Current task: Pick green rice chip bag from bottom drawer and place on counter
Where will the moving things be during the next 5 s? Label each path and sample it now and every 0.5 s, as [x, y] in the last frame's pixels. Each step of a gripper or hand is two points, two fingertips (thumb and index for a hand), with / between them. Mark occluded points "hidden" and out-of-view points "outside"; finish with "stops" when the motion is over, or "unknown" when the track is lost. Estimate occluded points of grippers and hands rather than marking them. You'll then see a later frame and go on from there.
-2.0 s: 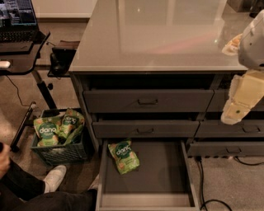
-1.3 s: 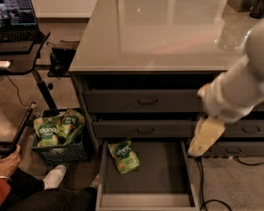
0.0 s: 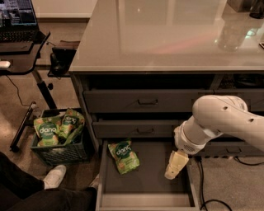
robot gripper: [168, 177]/[175, 131] [163, 181]/[173, 136] [159, 181]/[170, 143] [154, 178]/[166, 142] [149, 176]/[162, 142] [145, 174]/[158, 141] [142, 173]/[154, 141] [139, 172]/[151, 141] [138, 170]/[149, 140] [138, 166]/[149, 140] [138, 165]/[148, 139]
human hand: outside [0, 139]/[3, 135] [2, 129]/[7, 125] outside outside outside outside [0, 134]/[2, 129] outside outside outside

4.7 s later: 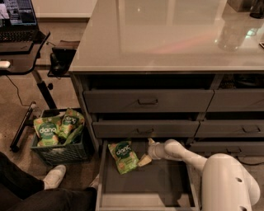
green rice chip bag: [123, 156] [123, 156] [123, 156] [123, 156] [123, 156] [123, 156] [123, 156] [123, 156] [124, 156] [127, 157] [129, 157]
robot gripper: [139, 165]/[149, 139] [136, 166]/[146, 141] [127, 169]/[137, 144] [125, 170]/[135, 146] [123, 170]/[133, 147] [123, 169]/[131, 150] [122, 168]/[130, 152] [123, 167]/[130, 153] [124, 167]/[131, 153] [128, 166]/[134, 153] [132, 164]/[136, 151]

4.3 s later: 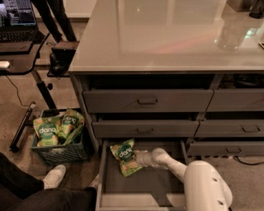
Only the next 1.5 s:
green rice chip bag: [126, 157] [128, 157] [132, 161] [137, 167]
robot gripper: [127, 167]/[133, 153] [131, 165]/[135, 152] [135, 166]/[138, 155] [140, 169]/[142, 161]

